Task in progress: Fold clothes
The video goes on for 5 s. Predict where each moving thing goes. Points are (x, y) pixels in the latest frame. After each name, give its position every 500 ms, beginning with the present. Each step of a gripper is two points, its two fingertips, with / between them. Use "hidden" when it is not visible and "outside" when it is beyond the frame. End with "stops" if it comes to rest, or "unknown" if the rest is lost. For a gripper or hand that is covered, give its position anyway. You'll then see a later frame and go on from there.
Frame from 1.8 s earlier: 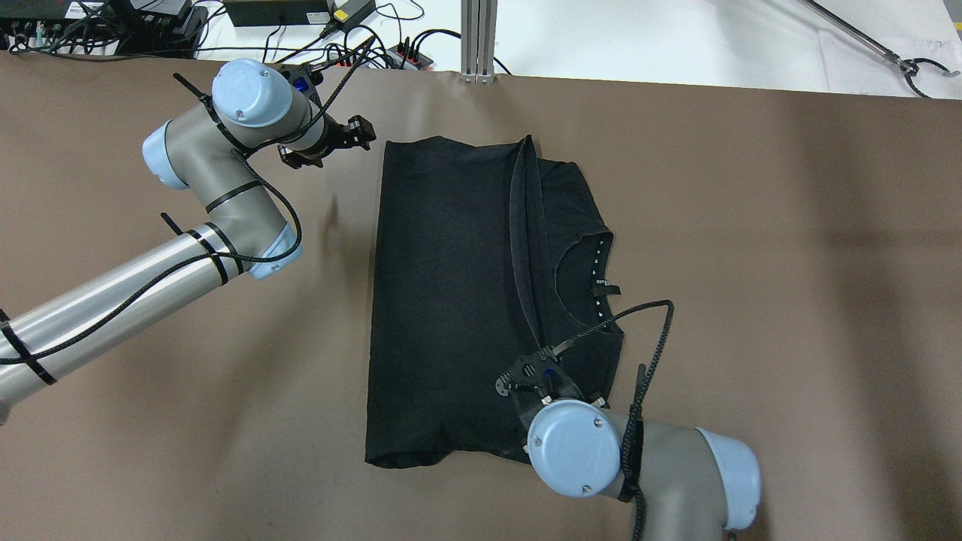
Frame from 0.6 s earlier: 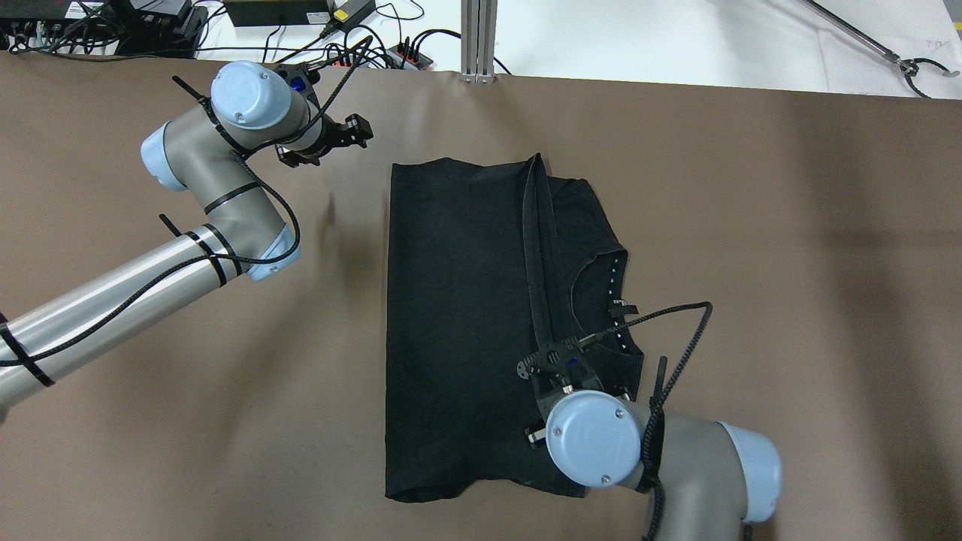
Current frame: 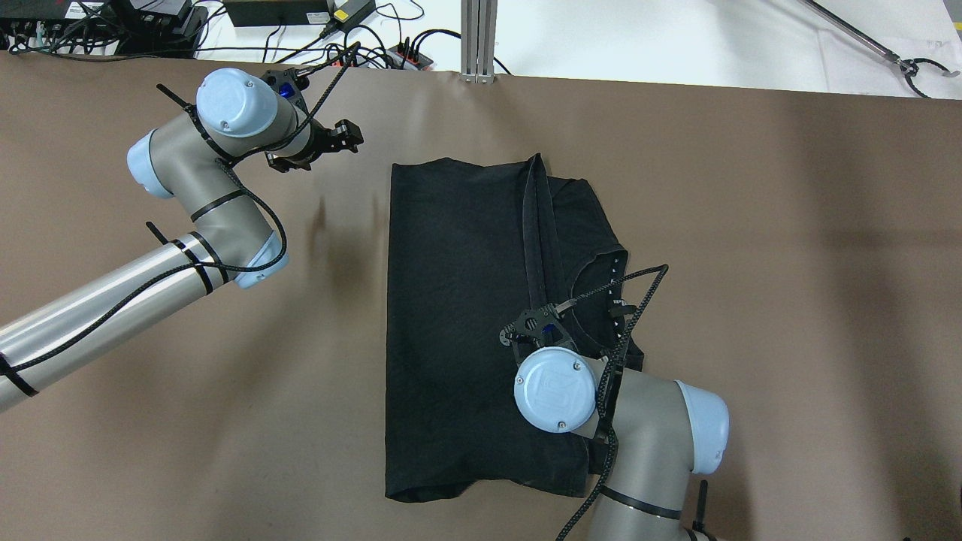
robot's right gripper: (541, 390)/(590, 365) (546, 388)/(593, 363) (567, 372)/(612, 345) (605, 357)/(650, 326) (537, 306)/(582, 281) (546, 286)/(589, 263) (598, 278)/(640, 252) (544, 308)/(596, 313) (542, 394)/(588, 424) (576, 433)/(616, 459) (576, 444)/(613, 470)

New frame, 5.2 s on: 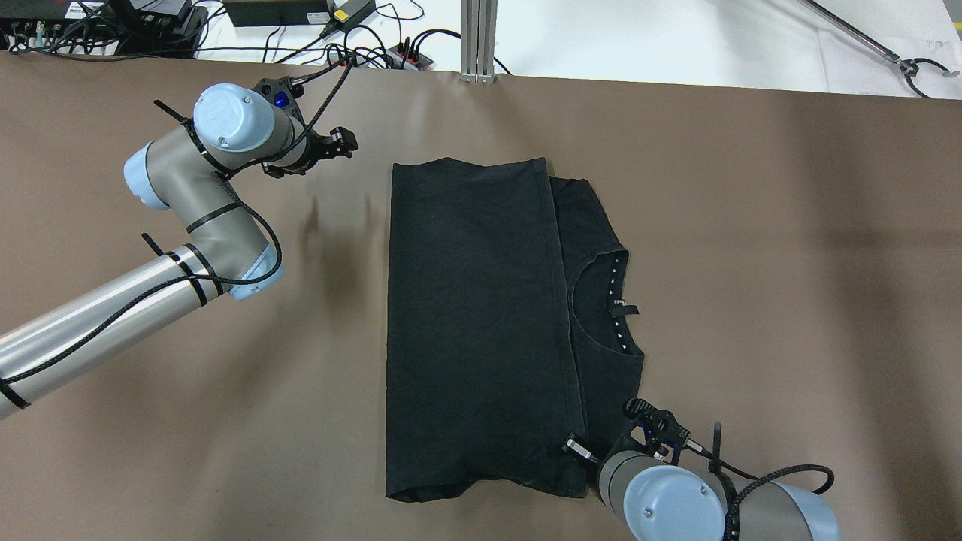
black T-shirt: (502, 329) (502, 329) (500, 334) (498, 341) (498, 347) (500, 347) (501, 347) (501, 347) (503, 350) (498, 306) (499, 280)
robot's left gripper: (306, 169)/(348, 153) (307, 171)/(349, 155) (316, 176)/(358, 158) (342, 263)/(380, 233) (337, 438)/(375, 404) (354, 507)/(384, 482) (371, 503)/(382, 494) (377, 499)/(378, 498) (362, 486)/(363, 484) (365, 337)/(367, 335) (394, 221)/(395, 219)
robot's right gripper: (578, 447)/(608, 469) (586, 457)/(588, 458) (584, 458)/(585, 459) (576, 479)/(577, 480) (576, 485)/(578, 486) (580, 485)/(581, 486) (581, 484)/(582, 485) (581, 483)/(582, 484) (593, 475)/(594, 477) (584, 351)/(585, 352) (578, 278)/(579, 279)

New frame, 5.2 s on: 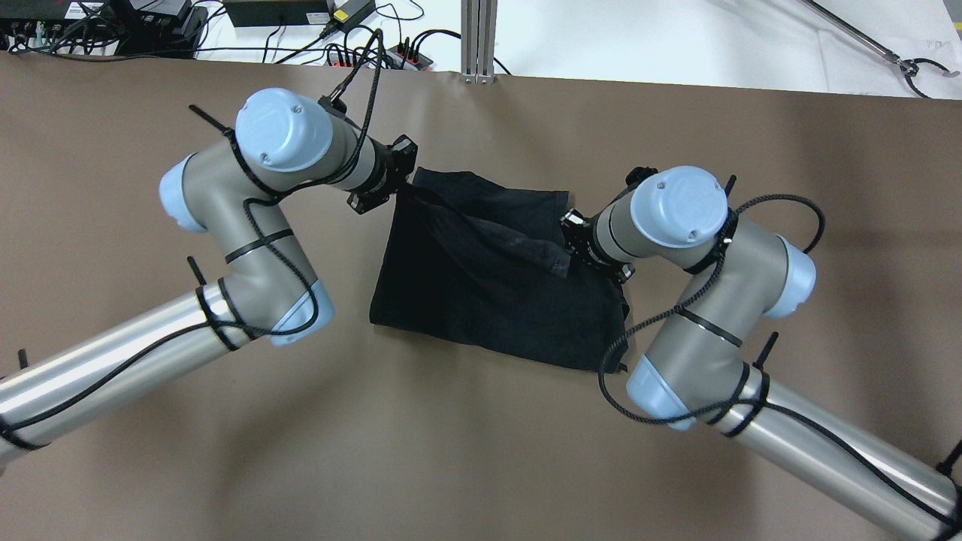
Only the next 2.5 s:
black T-shirt: (499, 272) (502, 249) stops
robot's left gripper: (406, 188)/(407, 187) (398, 155)/(409, 145) (377, 157)/(415, 130) (286, 116)/(333, 104) (53, 64)/(113, 80) outside
robot's right gripper: (576, 255)/(577, 256) (588, 184)/(594, 188) (578, 159)/(617, 181) (634, 163)/(682, 168) (772, 149)/(822, 129) (917, 150)/outside

